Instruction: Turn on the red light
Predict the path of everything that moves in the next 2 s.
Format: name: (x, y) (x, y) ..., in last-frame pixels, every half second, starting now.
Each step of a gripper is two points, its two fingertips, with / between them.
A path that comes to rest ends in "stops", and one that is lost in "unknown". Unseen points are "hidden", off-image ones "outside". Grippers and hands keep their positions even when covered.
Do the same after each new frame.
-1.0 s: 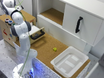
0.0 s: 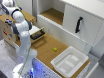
gripper: (9, 15)/(8, 15) (8, 16)/(7, 16) (8, 17)/(8, 17) (8, 15)/(8, 15) (8, 13)/(8, 13)

